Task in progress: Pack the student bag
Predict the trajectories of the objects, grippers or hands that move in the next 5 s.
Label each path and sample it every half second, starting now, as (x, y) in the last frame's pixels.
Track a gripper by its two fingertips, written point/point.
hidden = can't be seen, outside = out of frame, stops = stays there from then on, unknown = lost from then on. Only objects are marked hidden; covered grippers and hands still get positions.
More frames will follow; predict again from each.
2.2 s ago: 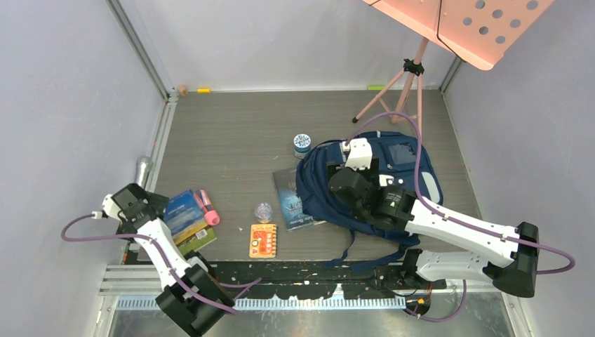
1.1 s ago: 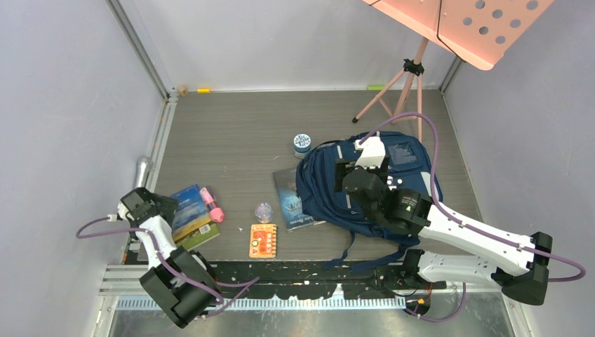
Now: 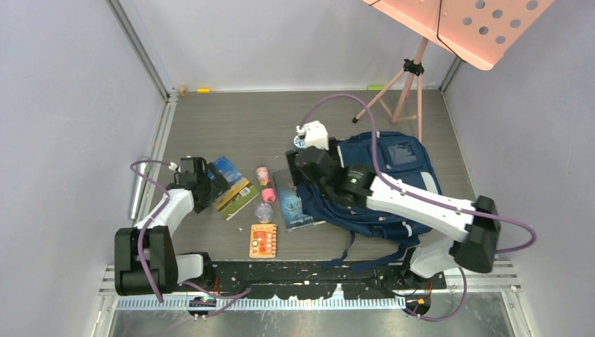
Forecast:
blue and green Animal Farm book: (230, 188) (229, 188) (229, 188) (230, 187) (229, 185) (225, 186) (232, 177) (242, 167) (251, 163) (255, 163) (264, 165)
robot's left gripper: (208, 204)/(227, 187) (194, 206)/(210, 186) (205, 197)/(217, 179) (207, 195)/(219, 178) (207, 191)/(217, 177) (212, 185)/(213, 182) (211, 189)/(212, 188) (221, 167)/(223, 165) (242, 153)/(243, 153) (245, 153)/(245, 153) (242, 154)/(252, 157)
robot's right gripper: (297, 167)/(323, 159) (245, 172)/(265, 161) (229, 180)/(246, 170) (233, 181)/(243, 176) (237, 180)/(242, 178) (235, 182)/(239, 181) (231, 192)/(242, 187) (256, 151)/(273, 145) (271, 168)/(287, 162) (269, 158)/(270, 157) (284, 155)/(285, 155)

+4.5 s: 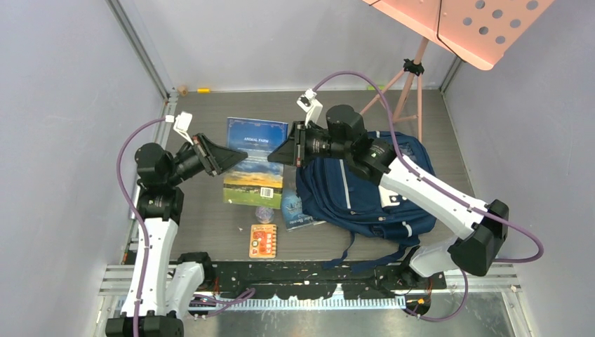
blue and green Animal Farm book: (256, 163) (265, 165) (271, 168) (272, 164) (267, 144) (257, 141) (250, 144) (250, 145) (253, 145) (264, 146) (303, 171)
robot's left gripper: (244, 152)/(246, 153) (245, 155)/(253, 158) (259, 162)/(258, 171) (259, 173)/(259, 174) (259, 148)/(260, 148) (247, 142)/(248, 142) (241, 146)/(243, 146) (241, 147)/(243, 146) (242, 147)/(243, 146) (254, 146)/(255, 146) (293, 173)/(294, 173)
robot's right gripper: (270, 158)/(271, 157) (286, 156)/(287, 156) (283, 166)/(284, 165) (291, 165)/(292, 164) (303, 158)/(324, 148) (308, 179)/(327, 170) (306, 185)/(320, 178) (310, 183)/(324, 177) (311, 184)/(321, 179) (322, 173)/(322, 173) (341, 157)/(341, 157)

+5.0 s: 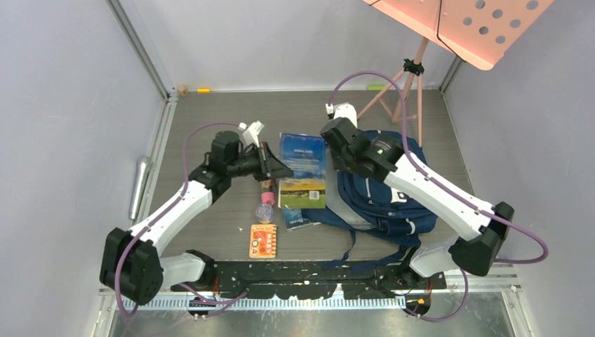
blue and green Animal Farm book: (302, 170) (328, 178) (346, 172) hidden hidden hidden hidden hidden hidden hidden hidden
robot's left gripper: (291, 172)/(292, 172) (323, 186)/(324, 185) (337, 171)/(338, 170) (354, 174)/(355, 174) (339, 184)/(351, 179) (342, 189)/(348, 187) (366, 186)/(367, 186) (348, 183)/(361, 186) (298, 183)/(319, 189) (281, 194)/(302, 194) (275, 199)/(296, 196)
robot's right gripper: (340, 157)/(340, 157) (343, 153)/(343, 153) (340, 154)/(340, 153) (338, 154)/(338, 154) (341, 154)/(341, 154) (342, 155)/(342, 155) (343, 155)/(344, 155) (352, 152)/(353, 152) (361, 157)/(361, 157) (345, 156)/(367, 156) (303, 164)/(325, 156)

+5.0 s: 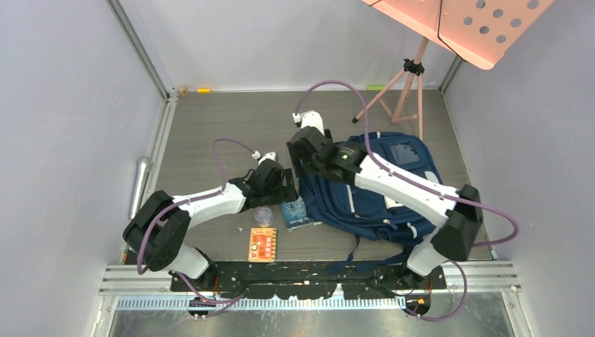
navy blue backpack: (373, 188) (375, 188) (380, 188) (388, 188) (391, 188) (394, 188) stops
robot's left gripper: (275, 199)/(296, 196) (277, 200)/(296, 196) (230, 185)/(253, 176) (218, 201)/(240, 190) (219, 194)/(241, 185) (248, 187)/(270, 183) (271, 197)/(287, 192) (279, 191)/(293, 186) (279, 190)/(283, 188) (276, 186)/(277, 186) (277, 177)/(279, 176)
robot's right gripper: (301, 164)/(322, 157) (284, 167)/(298, 162) (296, 172)/(312, 169) (306, 175)/(326, 172) (312, 179)/(330, 178) (310, 174)/(328, 170) (306, 173)/(320, 171) (306, 172)/(317, 172) (305, 171)/(315, 172) (299, 173)/(313, 174) (294, 188)/(311, 187)

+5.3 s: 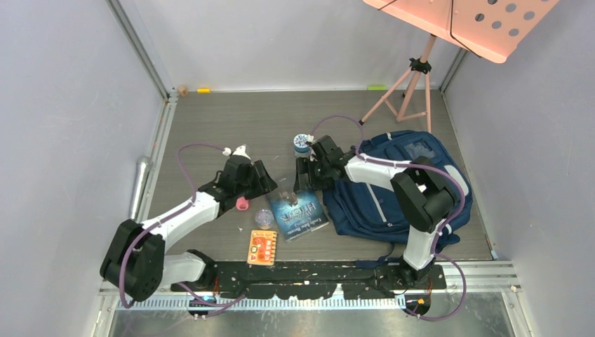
dark blue Wuthering Heights book: (296, 207) (295, 206) (293, 203) (291, 200) (285, 193) (285, 197) (296, 189) (306, 186) (301, 194) (301, 189) (302, 162)
robot's left gripper: (263, 189)/(275, 184) (265, 192)/(280, 186) (269, 186)/(275, 182) (268, 183)/(273, 181) (277, 178)/(280, 176) (285, 181)/(288, 180) (276, 168)/(288, 164) (269, 169)/(285, 163) (263, 178)/(280, 170) (260, 182)/(277, 174) (263, 171)/(278, 171)
robot's right gripper: (296, 190)/(313, 189) (296, 191)/(313, 190) (298, 190)/(311, 191) (301, 185)/(308, 187) (293, 175)/(298, 176) (296, 180)/(298, 181) (302, 173)/(304, 173) (303, 171)/(306, 169) (296, 177)/(303, 175) (295, 184)/(300, 182) (317, 149)/(323, 149)

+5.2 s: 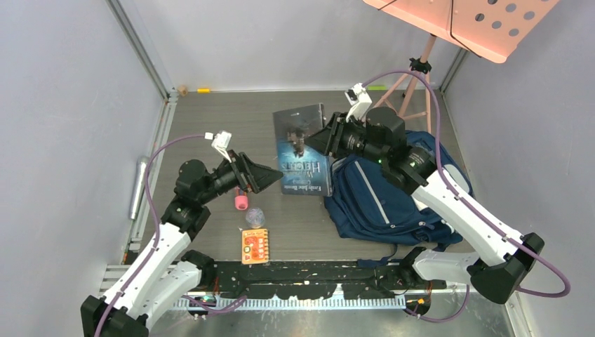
dark blue Wuthering Heights book: (303, 151) (291, 159) (273, 180) (265, 192) (271, 193) (302, 201) (337, 200) (356, 188) hidden hidden hidden
navy blue backpack: (398, 188) (398, 188) (398, 188) (398, 188) (398, 188) (392, 190) (386, 192) stops
robot's left gripper: (270, 168)/(282, 171) (282, 168)/(282, 169) (266, 183)/(269, 183) (258, 196)/(261, 195) (261, 197)/(265, 196) (290, 205)/(293, 205) (331, 199)/(334, 199) (356, 187)/(357, 186) (363, 185)/(366, 183) (335, 195)/(349, 191) (348, 199)/(354, 198)
robot's right gripper: (306, 141)/(311, 140) (296, 149)/(300, 147) (335, 159)/(359, 157) (347, 193)/(370, 186) (359, 195)/(361, 194) (370, 169)/(370, 169) (365, 167)/(365, 167) stops

